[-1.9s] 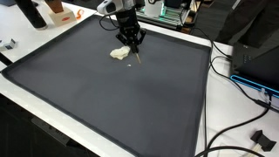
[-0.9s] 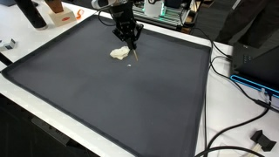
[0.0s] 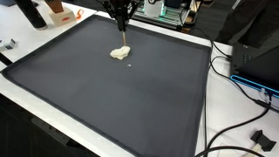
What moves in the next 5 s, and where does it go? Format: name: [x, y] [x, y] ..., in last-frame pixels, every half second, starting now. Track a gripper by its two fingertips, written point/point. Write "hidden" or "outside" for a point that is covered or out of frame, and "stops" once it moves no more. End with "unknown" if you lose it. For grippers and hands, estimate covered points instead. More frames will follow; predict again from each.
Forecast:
thin wooden stick: [124, 38] [121, 33] [119, 29] [117, 25] [120, 31] [124, 37] [125, 40] [124, 42] [123, 45] stops
gripper: [121, 31]/[124, 32] [117, 21]/[120, 22] [117, 14]/[120, 15] [114, 17]/[117, 18] [119, 26]/[122, 27] [122, 31]/[125, 32] [123, 33]/[126, 34] [122, 36]/[124, 37] [121, 39]/[123, 40] stops

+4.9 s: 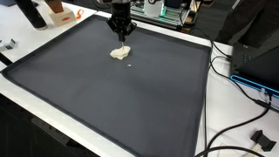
thin wooden stick: [123, 47] [123, 47] [122, 41] [122, 34] [122, 27] [125, 20] [118, 21] [111, 21] [96, 23] [93, 26] [99, 30]
gripper: [121, 41]/[123, 41] [120, 41]/[123, 42] [121, 39]/[123, 40] [122, 33]/[124, 33] [121, 20]/[123, 21] [124, 11]/[127, 12] [124, 11]/[127, 12] [110, 13]/[112, 15] [98, 17]/[99, 19] [96, 22]/[96, 24] [102, 26]/[103, 28]

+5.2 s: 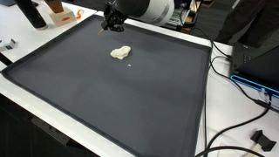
thin wooden stick: [102, 31] [104, 34] [106, 37] [107, 38] [108, 40] [109, 39] [111, 38] [114, 34] [117, 31] [121, 29] [123, 28]
gripper: [103, 27]/[105, 29] [106, 29]/[107, 32] [107, 32]/[109, 35] [108, 34]/[110, 36] [109, 36]/[111, 38] [110, 35]/[112, 37] [111, 32]/[113, 33] [111, 27]/[114, 29] [115, 24]/[117, 25] [119, 22]/[122, 23] [121, 21]/[123, 22]

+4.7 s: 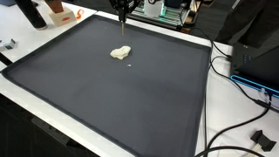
thin wooden stick: [123, 28] [123, 28] [131, 33] [140, 39] [147, 43] [153, 44] [151, 45] [147, 47] [144, 48] [141, 49] [139, 50]
gripper: [121, 21]/[123, 22] [121, 21]/[124, 22] [130, 26]/[133, 26] [135, 35]/[138, 35] [145, 41]/[147, 40] [149, 41]/[152, 40] [148, 41]/[150, 40] [145, 42]/[147, 41] [139, 44]/[142, 43] [136, 45]/[138, 44] [135, 46]/[137, 45]

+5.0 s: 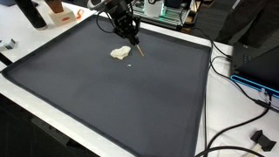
thin wooden stick: [139, 50] [135, 48] [131, 45] [128, 39] [125, 33] [123, 29] [123, 26] [122, 24] [121, 23] [120, 26] [121, 33]
gripper: [135, 46]/[137, 45] [130, 45]/[132, 44] [126, 40]/[128, 40] [123, 33]/[125, 33] [121, 27]/[124, 27] [120, 22]/[123, 23] [119, 19]/[122, 19] [119, 17]/[122, 17] [119, 16]/[121, 17] [118, 18]/[121, 18] [118, 27]/[121, 28]

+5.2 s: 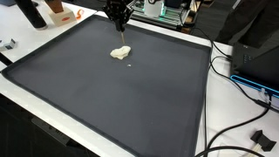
thin wooden stick: [123, 37] [121, 40] [117, 41] [117, 43] [117, 46] [117, 48] [117, 49] stops
gripper: [119, 31]/[122, 31] [118, 34]/[120, 34] [114, 36]/[116, 36] [114, 38]/[116, 38] [114, 40]/[116, 41] [114, 42]/[116, 43] stops

